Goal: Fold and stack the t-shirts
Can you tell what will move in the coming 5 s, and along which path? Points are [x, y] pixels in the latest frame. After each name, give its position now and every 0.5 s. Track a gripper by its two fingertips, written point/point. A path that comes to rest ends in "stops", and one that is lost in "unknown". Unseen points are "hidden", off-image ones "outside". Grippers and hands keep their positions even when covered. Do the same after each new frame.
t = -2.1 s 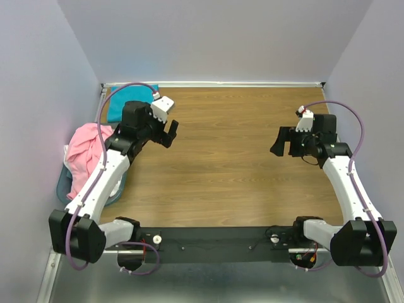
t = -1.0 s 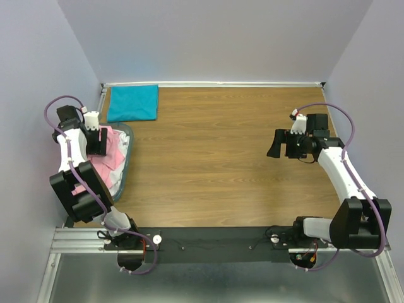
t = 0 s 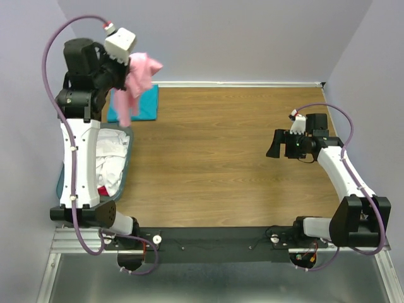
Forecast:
pink t-shirt: [134, 85] [208, 140] [228, 155] [228, 155] [224, 160] [218, 169] [218, 169] [218, 169] [220, 169] [209, 160] [207, 157]
robot's left gripper: [127, 68]/[127, 68] [174, 102]/[187, 117] [186, 144]/[192, 155] [188, 147]/[192, 153] [183, 139]/[183, 139] [174, 116]/[181, 123] [170, 148]/[177, 154] [170, 156]/[178, 162] [182, 164]/[182, 164] [171, 143]/[171, 143] [159, 139]/[163, 141]
robot's right gripper: [268, 154]/[285, 155] [271, 149]/[288, 147] [265, 158]/[280, 157] [247, 147]/[259, 143] [247, 152]/[257, 149] [241, 163]/[249, 159] [216, 155]/[222, 147] [204, 178]/[209, 167] [212, 171]/[212, 171] [259, 141]/[259, 141] [264, 168]/[277, 159]

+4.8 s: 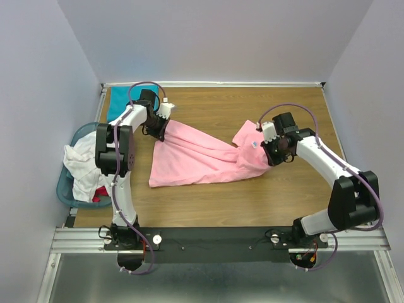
robot's left gripper: [163, 141]/[163, 141] [157, 136]/[162, 139] [156, 147]/[161, 151] [159, 149]/[163, 153] [160, 150]/[165, 154] [160, 153]/[165, 156] stops
robot's right gripper: [270, 164]/[270, 164] [262, 161]/[270, 155] [267, 183]/[269, 180] [262, 169]/[267, 166] [258, 182]/[262, 179] [266, 178]/[270, 172] [262, 173]/[268, 168] [259, 173]/[263, 170] [260, 166]/[264, 163] [259, 171]/[264, 169] [257, 172]/[264, 168]

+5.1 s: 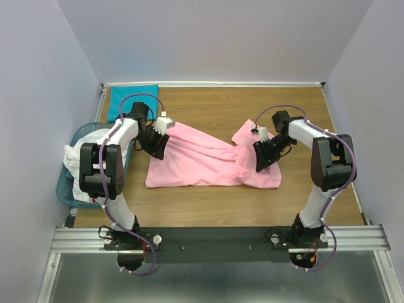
pink t-shirt: [209, 158] [209, 158] [210, 157] [210, 157] [210, 157] [210, 157] [212, 157] [217, 147] [226, 115] [244, 111] [270, 128]
robot's left gripper: [157, 154]/[163, 159] [154, 154]/[160, 158] [140, 169]/[144, 175] [148, 185]/[149, 193] [152, 182]/[153, 186] [153, 182]/[153, 189] [153, 186]/[153, 186] [155, 155]/[155, 155] [146, 97]/[146, 97] [145, 88]/[145, 88] [134, 93]/[134, 93]
robot's right gripper: [257, 171]/[262, 168] [258, 169]/[258, 169] [269, 161]/[269, 161] [273, 159]/[273, 159] [274, 159]/[274, 159] [274, 160]/[274, 160] [274, 159]/[274, 159] [281, 143]/[281, 143] [311, 82]/[311, 82] [369, 47]/[369, 47] outside

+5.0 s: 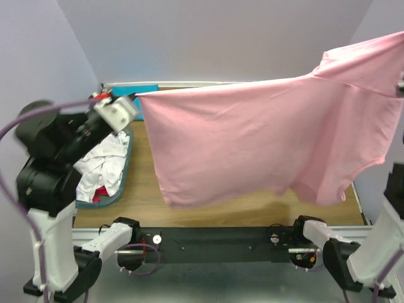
pink t-shirt: [271, 129] [234, 174] [233, 167] [229, 160] [228, 163] [226, 167] [225, 172] stops
robot's left gripper: [138, 93]/[138, 93] [167, 122]/[167, 122] [174, 120]/[174, 120] [169, 113]/[169, 113] [164, 119]/[164, 119] [159, 125]/[159, 125] [159, 137]/[159, 137] [162, 149]/[162, 149] [162, 139]/[162, 139] [161, 142]/[161, 142] [161, 153]/[161, 153]
robot's right gripper: outside [306, 100]/[306, 100] [279, 111]/[279, 111] [281, 99]/[281, 99] [285, 103]/[285, 103] [287, 116]/[287, 116] [284, 142]/[284, 142] [280, 155]/[280, 155] [283, 141]/[283, 141] [285, 139]/[285, 139] [284, 154]/[284, 154]

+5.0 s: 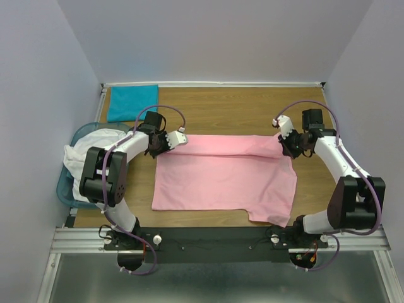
robot's left gripper: [161, 153]/[161, 153] [162, 143]/[164, 148] [162, 130]/[166, 135] [162, 135]/[165, 138] [164, 136]/[164, 136] [163, 135]/[163, 135] [161, 134]/[164, 137] [160, 144]/[162, 147] [161, 147]/[163, 150] stops
robot's right gripper: [284, 153]/[284, 153] [283, 149]/[292, 143] [283, 142]/[292, 143] [280, 138]/[288, 140] [284, 137]/[284, 137] [290, 140]/[290, 140] [287, 130]/[293, 132] [281, 134]/[285, 134] [260, 149]/[262, 148] [255, 161]/[257, 160] [256, 154]/[258, 153]

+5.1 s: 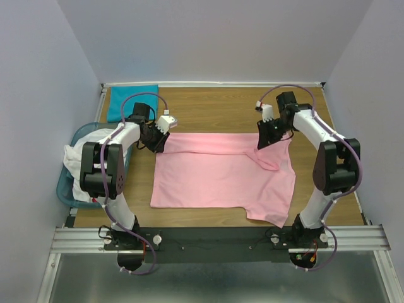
pink t-shirt: [224, 172] [224, 172] [224, 172] [224, 172] [224, 170] [225, 162] [226, 155] [227, 151] stops
robot's left gripper: [161, 148]/[163, 151] [161, 148]/[164, 150] [161, 147]/[164, 150] [163, 134]/[166, 137] [165, 135]/[166, 136] [166, 120]/[169, 123] [161, 144]/[164, 150] [165, 174]/[166, 179] [163, 172]/[164, 177] [162, 174]/[163, 179] [161, 180]/[162, 186]
robot's right gripper: [258, 148]/[260, 147] [261, 147]/[262, 147] [255, 164]/[257, 163] [271, 141]/[274, 140] [276, 141]/[279, 140] [271, 122]/[283, 118] [278, 152]/[287, 144] [281, 188]/[286, 181] [281, 191]/[285, 184] [283, 188]/[283, 188] [283, 188]/[283, 188]

